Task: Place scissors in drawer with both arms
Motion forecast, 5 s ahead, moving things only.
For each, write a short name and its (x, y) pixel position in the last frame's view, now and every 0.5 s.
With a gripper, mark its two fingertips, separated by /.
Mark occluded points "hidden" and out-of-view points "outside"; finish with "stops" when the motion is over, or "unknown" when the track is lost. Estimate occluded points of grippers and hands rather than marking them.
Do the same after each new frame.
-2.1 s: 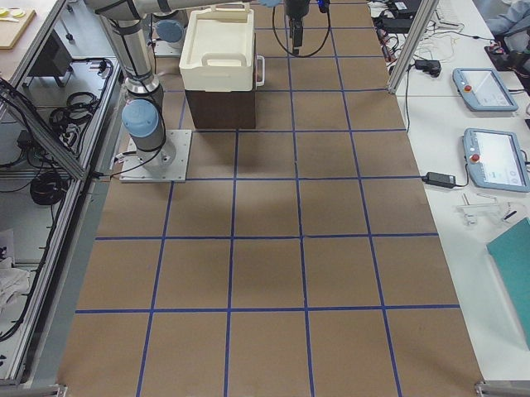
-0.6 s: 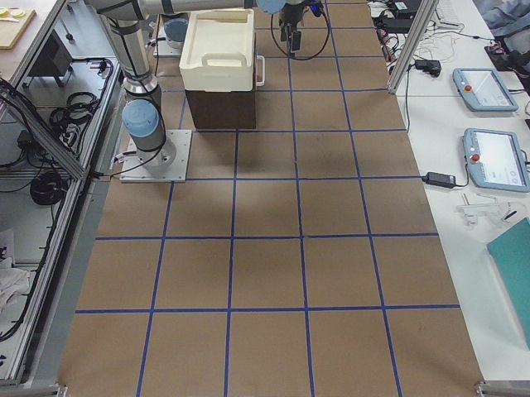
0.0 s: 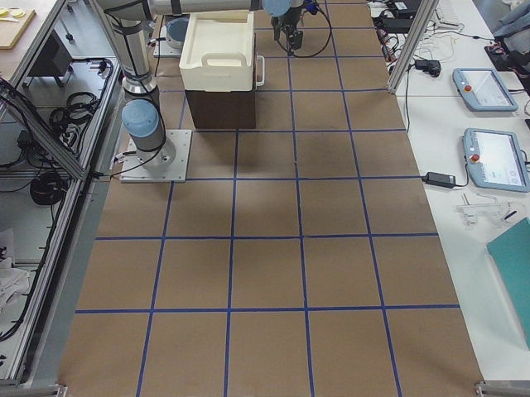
robot's left gripper: outside outside outside/(288, 1) (305, 8)/(290, 9) (307, 14)/(292, 15) (307, 16)/(293, 17) (305, 17)/(295, 18) (306, 15)/(300, 16) (311, 9)/(305, 9) outside/(307, 0) outside/(307, 0)
robot's right gripper: (277, 41)/(290, 56) (274, 48)/(291, 60) (273, 53)/(291, 64) (270, 55)/(289, 65) (269, 55)/(289, 64) (271, 60)/(291, 66) (270, 63)/(290, 67) (267, 66)/(287, 71) (263, 71)/(282, 75) (260, 69)/(279, 74) (259, 69)/(278, 74)

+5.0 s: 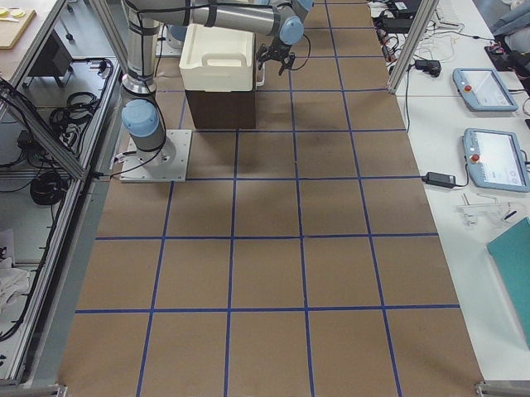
wooden drawer with white handle: (235, 75) (235, 75) (235, 75) (236, 75) (239, 75) (243, 75) (249, 75) (254, 75) (259, 75) (263, 75) (267, 75)
robot's right gripper: (259, 70)/(278, 75) (259, 71)/(278, 77) (259, 73)/(277, 78) (261, 73)/(280, 78) (264, 73)/(282, 77) (269, 72)/(289, 75) (274, 74)/(293, 75) (281, 75)/(301, 76) (287, 74)/(307, 75) (290, 74)/(310, 75) (293, 75)/(312, 75)

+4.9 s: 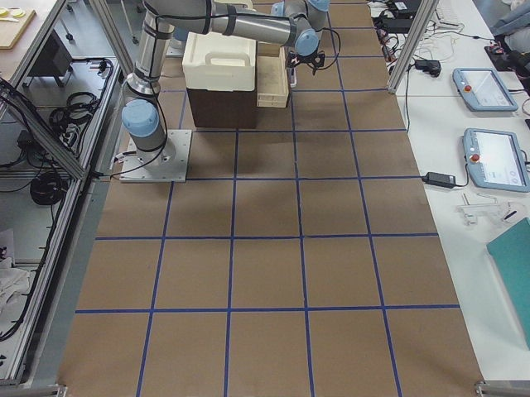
wooden drawer with white handle: (267, 75) (270, 75) (273, 75) (276, 75) stops
robot's left gripper: (313, 1)/(306, 1) (313, 1)/(306, 2) (313, 2)/(306, 2) (312, 2)/(306, 2) (313, 2)/(306, 3) (313, 2)/(306, 3) (313, 2)/(306, 3) (316, 6)/(309, 7) (319, 16)/(311, 17) (315, 28)/(307, 30) (305, 42)/(297, 43)
robot's right gripper: (292, 75)/(312, 75) (295, 74)/(315, 74) (299, 74)/(318, 73) (302, 74)/(322, 72) (304, 74)/(324, 72) (305, 74)/(326, 72) (306, 66)/(327, 64) (301, 56)/(323, 56) (291, 50)/(314, 56) (291, 44)/(310, 54) (293, 38)/(306, 53)

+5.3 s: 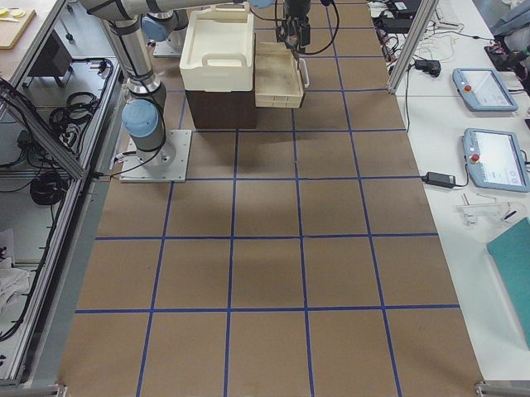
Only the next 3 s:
orange-handled scissors: (292, 50) (286, 55) (281, 60) (280, 68) stops
robot's left gripper: (297, 48)/(289, 49) (287, 57)/(279, 57) (284, 60)/(275, 61) (290, 52)/(275, 55) (304, 19)/(293, 28) outside/(304, 1) outside

